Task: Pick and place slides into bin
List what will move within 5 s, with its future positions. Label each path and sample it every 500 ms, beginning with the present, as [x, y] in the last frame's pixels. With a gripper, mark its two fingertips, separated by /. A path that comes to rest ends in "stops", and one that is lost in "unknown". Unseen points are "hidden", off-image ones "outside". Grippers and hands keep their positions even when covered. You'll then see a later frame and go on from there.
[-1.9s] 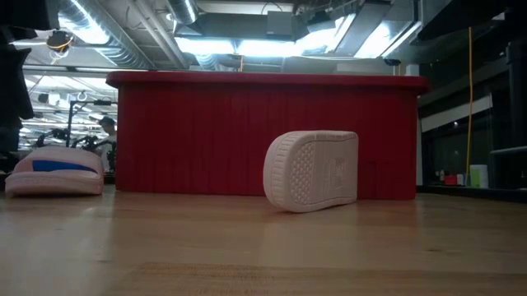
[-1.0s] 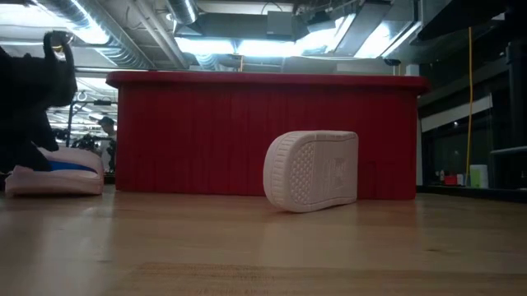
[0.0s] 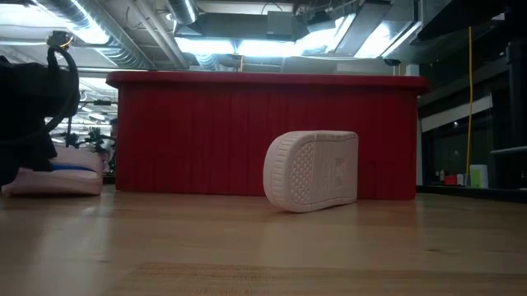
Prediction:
pink slide sandal: [54, 173] [49, 173] [35, 153] [47, 111] [64, 86] [149, 39] [191, 25] [218, 20] [257, 15] [314, 12] [370, 9]
robot's left gripper: [59, 156]/[56, 168] [55, 156]/[55, 156] [31, 119]/[30, 119] outside [40, 5]/[40, 5] outside outside outside outside outside outside
robot's right gripper: [414, 35]/[414, 35] [414, 35]/[414, 35] [414, 35]/[414, 35] [413, 33]/[413, 34] [406, 17]/[406, 17] outside outside outside outside outside outside

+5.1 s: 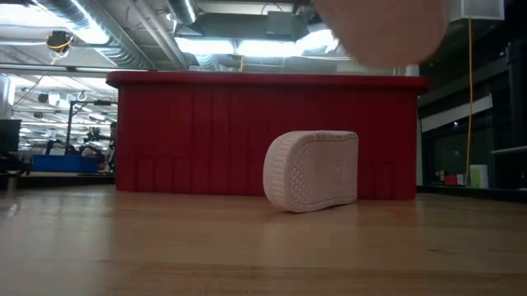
pink slide sandal: [381, 8] [391, 2] [403, 2] [410, 3] [415, 4] [418, 4] [422, 5] [420, 4] [411, 3] stops

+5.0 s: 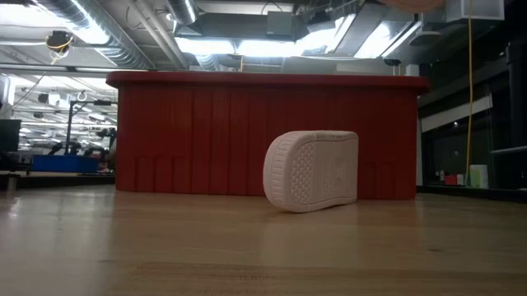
pink slide sandal: [413, 2] [409, 3] [395, 4] [387, 4] hidden hidden [300, 27] [297, 57] [297, 78] [299, 83] hidden
robot's left gripper: outside outside outside outside outside [181, 7]/[181, 7] [178, 10]/[178, 10] [174, 32]/[174, 32] [171, 41]/[171, 41] stops
robot's right gripper: outside outside outside outside outside outside [297, 2]/[297, 2] [287, 30]/[288, 30] [295, 64]/[296, 63] [297, 66]/[297, 66] [298, 73]/[298, 73]

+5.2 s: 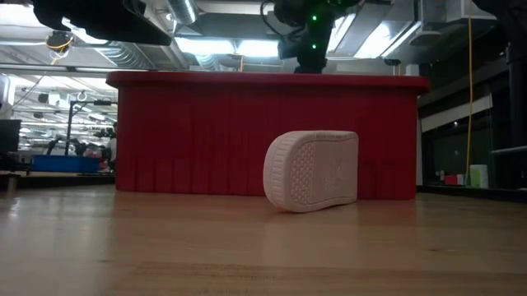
robot's right gripper: [302, 83]/[302, 82] [294, 91]/[294, 90] [292, 112]/[292, 111] [291, 130]/[291, 130] [290, 134]/[290, 134] [289, 135]/[290, 134] [289, 136]/[289, 136] [289, 137]/[289, 137] [288, 139]/[288, 138] [285, 141]/[285, 139] [282, 143]/[283, 140]

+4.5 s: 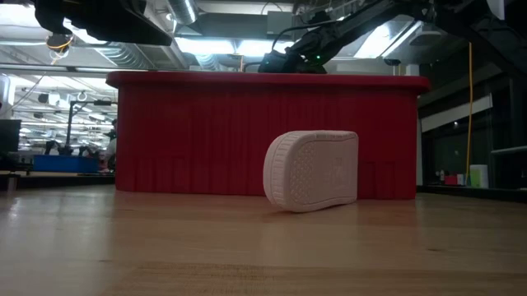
robot's left gripper: [171, 42]/[171, 42] [171, 42]/[171, 42] [171, 42]/[171, 42] [171, 43]/[171, 43] [171, 43]/[171, 43] [171, 42]/[171, 42] [171, 42]/[171, 42] [173, 38]/[173, 37] [172, 34]/[172, 34] [163, 29]/[163, 28] [169, 33]/[169, 33]
robot's right gripper: [285, 141]/[285, 139] [282, 143]/[283, 140] [279, 143]/[280, 139] [280, 133]/[281, 128] [275, 98]/[277, 95] [282, 56]/[284, 53] [278, 28]/[280, 28] [275, 16]/[275, 16] [283, 57]/[283, 57] [280, 76]/[280, 76] [283, 94]/[284, 95]

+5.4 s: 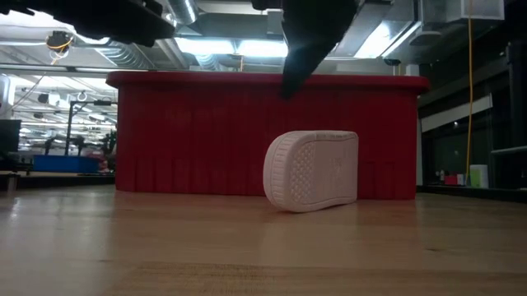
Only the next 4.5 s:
pink slide sandal: [311, 170] [311, 170] [311, 170] [311, 170] [321, 165] [354, 188] [354, 188] [385, 190] [393, 188] [400, 164]
robot's left gripper: [173, 34]/[173, 34] [174, 39]/[174, 39] [174, 39]/[174, 39] [174, 40]/[174, 40] [173, 41]/[173, 41] [174, 42]/[173, 41] [174, 41]/[173, 41] [174, 41]/[173, 41] [174, 41]/[173, 41] [184, 45]/[184, 45]
robot's right gripper: [280, 95]/[281, 94] [291, 119]/[291, 114] [290, 123]/[290, 118] [299, 131]/[298, 125] [314, 140]/[312, 132] [331, 147]/[329, 141] [351, 148]/[352, 142] [383, 169]/[386, 160] [394, 160]/[394, 159] [389, 147]/[389, 147]

